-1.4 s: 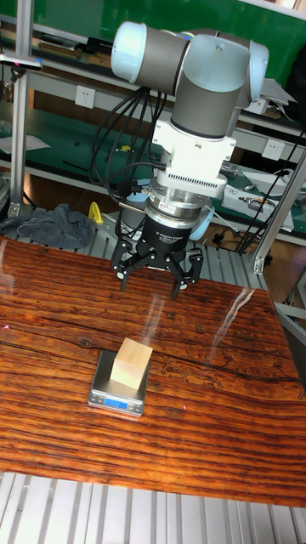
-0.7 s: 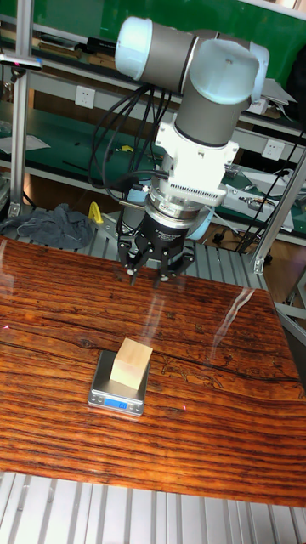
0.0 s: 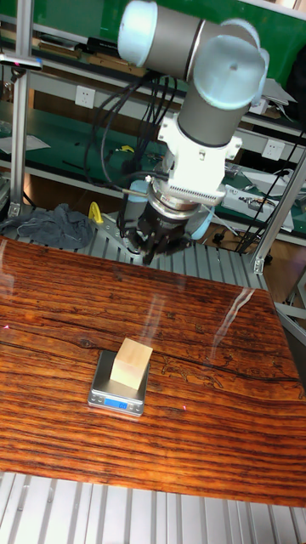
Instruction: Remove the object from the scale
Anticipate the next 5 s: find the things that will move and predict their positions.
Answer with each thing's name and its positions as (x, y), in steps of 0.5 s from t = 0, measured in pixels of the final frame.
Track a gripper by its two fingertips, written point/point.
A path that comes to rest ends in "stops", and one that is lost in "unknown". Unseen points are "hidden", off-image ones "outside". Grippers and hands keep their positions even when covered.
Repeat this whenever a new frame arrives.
black two-finger gripper: (145, 263)/(148, 264) (144, 280)/(155, 282) (143, 296)/(162, 300) (139, 310)/(168, 316) (127, 316)/(166, 323) (121, 322)/(165, 330) (121, 331)/(163, 339) (119, 336)/(159, 344) (117, 336)/(154, 345) (116, 337)/(149, 347) (114, 342)/(150, 353)

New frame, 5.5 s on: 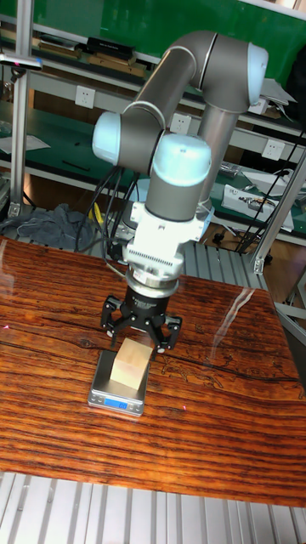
wooden cube: (131, 364) (131, 364) (131, 364) (131, 364) (135, 362) (143, 358) (152, 358) (164, 367) (173, 373) (173, 378) (174, 383)
black two-finger gripper: (112, 348)/(153, 360) (117, 345)/(155, 357) (115, 351)/(152, 362) (114, 356)/(149, 367) (118, 357)/(153, 367) (126, 354)/(160, 363) (135, 355)/(169, 365) (147, 362)/(181, 372) (156, 368)/(191, 379) (156, 365)/(181, 373) (155, 363)/(171, 367)

